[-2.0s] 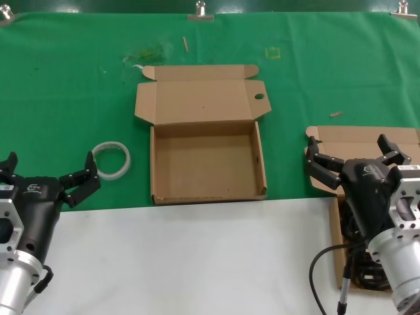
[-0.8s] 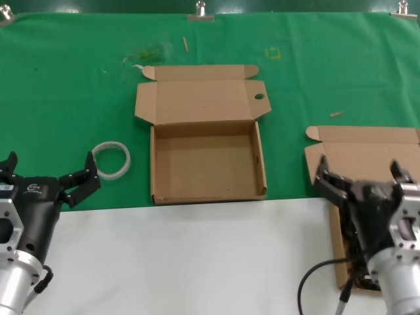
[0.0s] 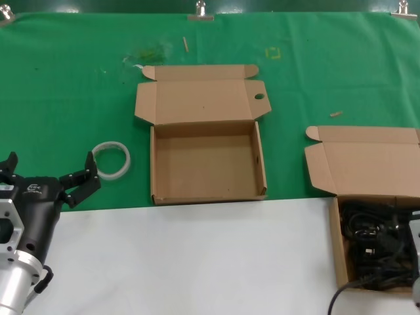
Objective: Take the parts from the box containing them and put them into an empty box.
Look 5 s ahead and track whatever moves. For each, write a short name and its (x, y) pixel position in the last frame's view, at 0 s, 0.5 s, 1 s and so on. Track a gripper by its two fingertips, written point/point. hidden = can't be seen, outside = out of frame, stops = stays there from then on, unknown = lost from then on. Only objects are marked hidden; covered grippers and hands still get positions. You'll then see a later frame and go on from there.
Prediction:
bundled black power cord: (386, 231) (386, 231) (386, 231) (386, 230) (387, 228) (388, 225) (394, 211) (348, 157) (266, 141) (208, 141) (228, 150)
robot's right gripper: (395, 218)/outside (406, 241)/outside (387, 239)/outside (381, 238)/outside (381, 232)/(418, 200) (385, 224)/(406, 207) (390, 213)/(400, 206) (343, 153)/(351, 147) (222, 124)/(228, 117) (204, 144)/(209, 137) (226, 151)/(231, 144)

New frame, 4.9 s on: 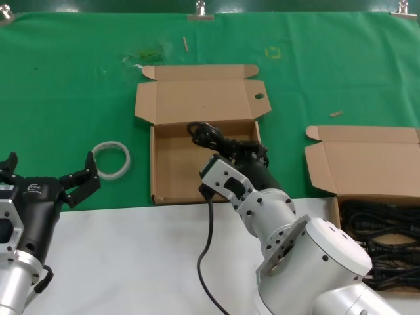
bundled black power cord: (226, 150) (233, 152) (224, 152) (215, 157) stops
robot's right gripper: (222, 151)/(228, 144) (229, 153)/(234, 147) (227, 155)/(235, 145) (225, 159)/(244, 137) (235, 148)/(280, 118) (254, 135)/(315, 112) (276, 127)/(344, 114) (298, 129)/(367, 123) (315, 138)/(382, 137) stops

